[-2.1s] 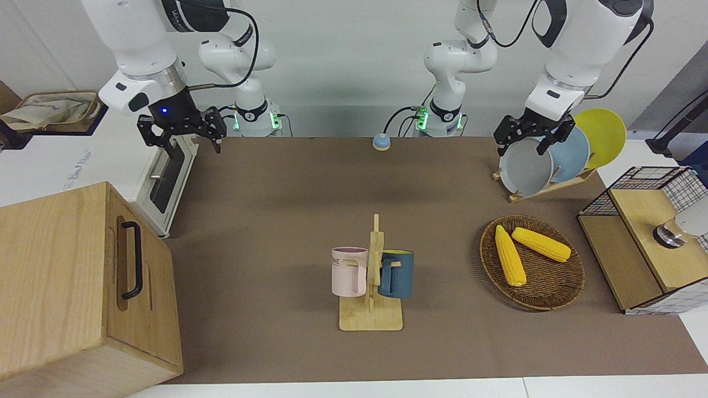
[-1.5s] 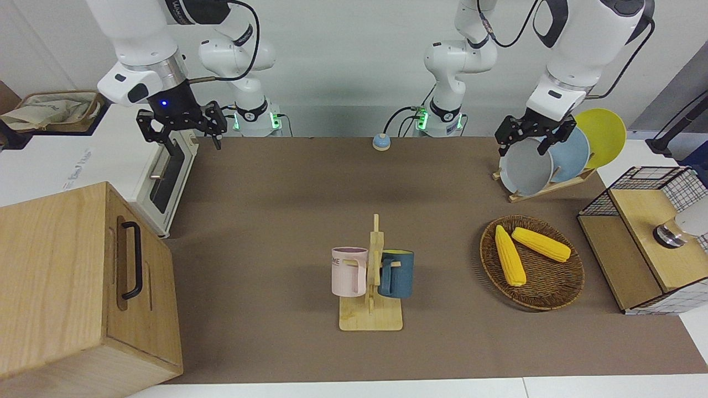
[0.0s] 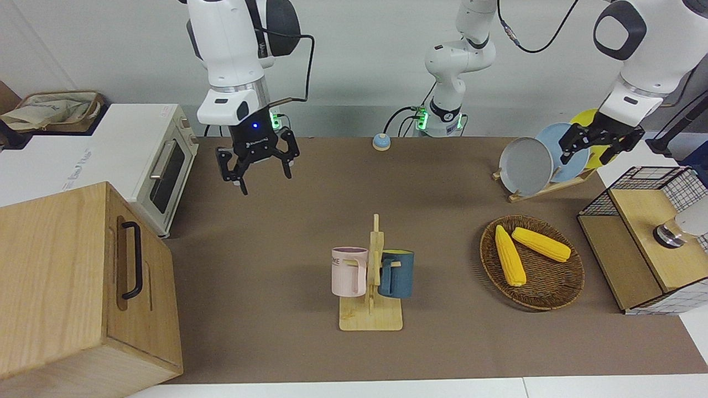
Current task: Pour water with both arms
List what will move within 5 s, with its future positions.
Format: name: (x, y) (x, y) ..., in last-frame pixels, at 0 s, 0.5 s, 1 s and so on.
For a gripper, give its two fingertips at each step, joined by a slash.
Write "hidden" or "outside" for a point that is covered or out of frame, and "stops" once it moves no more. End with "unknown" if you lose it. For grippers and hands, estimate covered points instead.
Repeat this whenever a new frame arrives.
left gripper: (244, 195)/(290, 178) (277, 217)/(316, 198) (293, 237)/(329, 218) (312, 247)/(340, 226) (320, 256)/(343, 235) (323, 264)/(342, 243) (327, 271)/(342, 250) (332, 271)/(344, 253) (336, 271)/(345, 255) stops
right gripper: (564, 164)/(603, 164) (610, 164)/(648, 167) (638, 161)/(676, 167) (661, 176)/(688, 177) (671, 188)/(691, 192) (674, 201)/(688, 209) (678, 211)/(686, 223) stops

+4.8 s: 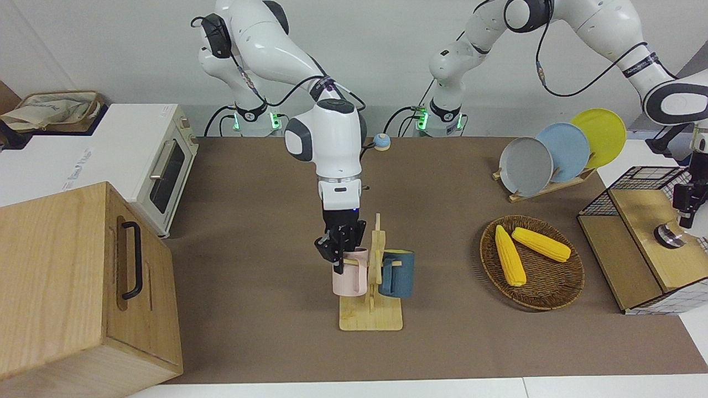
pink mug: (351, 272) (351, 270) (350, 270) (350, 270) (350, 269) (350, 267) (350, 265) (348, 263) (345, 261) (339, 258) (324, 258)
white bottle with silver cap: (690, 222) (690, 222) (690, 222) (690, 222) (690, 222) (690, 222) (690, 222) (691, 222) (693, 220) (695, 216) (697, 208)
left gripper: (338, 273)/(345, 259) (338, 273)/(344, 260) (336, 273)/(343, 260) (336, 273)/(343, 260) (336, 272)/(343, 259) (337, 271)/(343, 257) (337, 269)/(343, 255) (334, 268)/(342, 253) (331, 266)/(338, 251) (324, 263)/(332, 248) (310, 263)/(318, 248)
right gripper: (680, 216)/(688, 228) (680, 216)/(688, 228) (680, 216)/(688, 228) (680, 216)/(688, 228) (680, 216)/(688, 228) (680, 216)/(688, 228) (680, 216)/(688, 228) (681, 214)/(689, 226) (683, 212)/(691, 224) (685, 207)/(693, 219) (687, 198)/(694, 210)

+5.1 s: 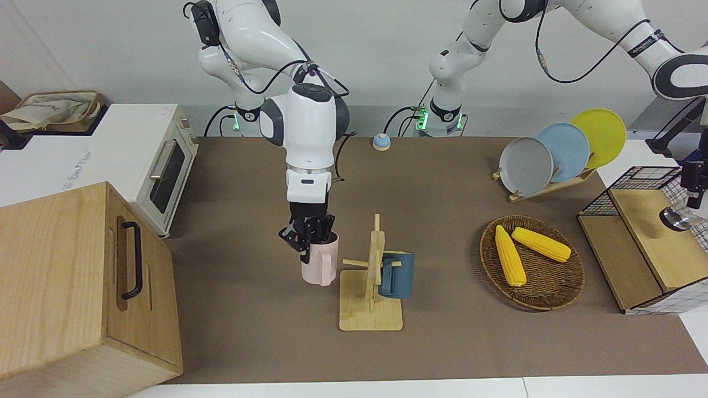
pink mug: (320, 259) (297, 242) (275, 226) (292, 208) (324, 192) (355, 185) (385, 185) (404, 191) (416, 202) (425, 206) (432, 209)
white bottle with silver cap: (698, 206) (697, 190) (696, 174) (685, 159) (659, 151) (623, 145) (585, 139) (553, 137) (524, 139) (516, 140) (515, 141)
left gripper: (305, 263)/(314, 248) (281, 247)/(291, 232) (258, 230)/(269, 217) (274, 211)/(285, 199) (306, 194)/(317, 184) (337, 185)/(349, 176) (368, 185)/(379, 176) (389, 190)/(399, 182) (402, 199)/(412, 193) (407, 202)/(423, 198) (409, 203)/(433, 201)
right gripper: (687, 196)/(695, 208) (684, 181)/(693, 193) (682, 167)/(691, 178) (666, 154)/(674, 166) (634, 149)/(640, 161) (597, 145)/(603, 157) (562, 140)/(570, 150) (530, 140)/(543, 148) (502, 144)/(520, 149) (494, 145)/(514, 150) (493, 146)/(514, 151)

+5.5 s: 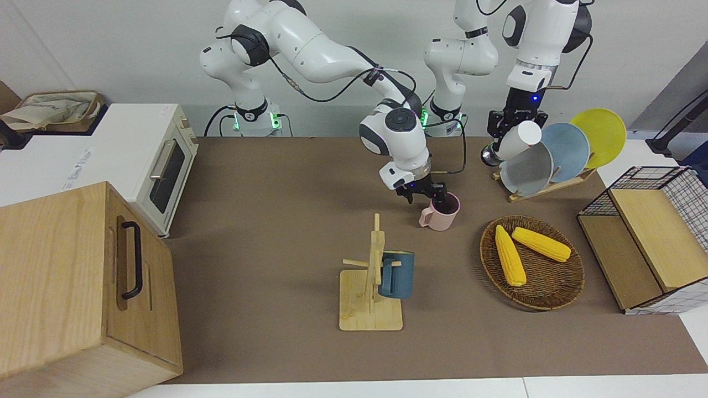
white bottle with silver cap: (513, 142) (509, 144) (494, 148) (479, 150) (469, 155) (459, 161) (453, 165) (453, 169) (454, 172) stops
left gripper: (410, 203)/(444, 205) (403, 199)/(440, 202) (373, 206)/(410, 205) (323, 210)/(361, 204) (264, 194)/(305, 188) (205, 178)/(250, 173) (170, 166)/(218, 161) (172, 160)/(220, 156) stops
right gripper: (492, 147)/(513, 151) (489, 149)/(510, 153) (475, 150)/(500, 155) (463, 151)/(488, 157) (453, 157)/(479, 160) (443, 163)/(470, 164) (437, 167)/(465, 167) (438, 169)/(466, 169) stops

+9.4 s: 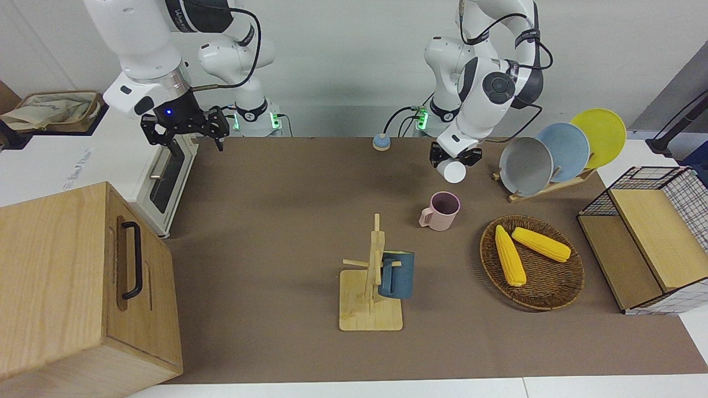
white bottle with silver cap: (451, 169) (456, 164) (469, 163) (490, 167) (525, 160) (566, 157) (624, 157) (669, 169) (699, 188) (703, 199) (702, 205)
right gripper: (436, 166)/(465, 166) (439, 163)/(468, 165) (451, 165)/(479, 167) (472, 171)/(497, 174) (506, 166)/(526, 171) (543, 160)/(555, 170) (598, 159)/(605, 172) (648, 166)/(655, 180) (685, 177)/(693, 190) (689, 187)/(697, 199) (686, 192)/(694, 203)

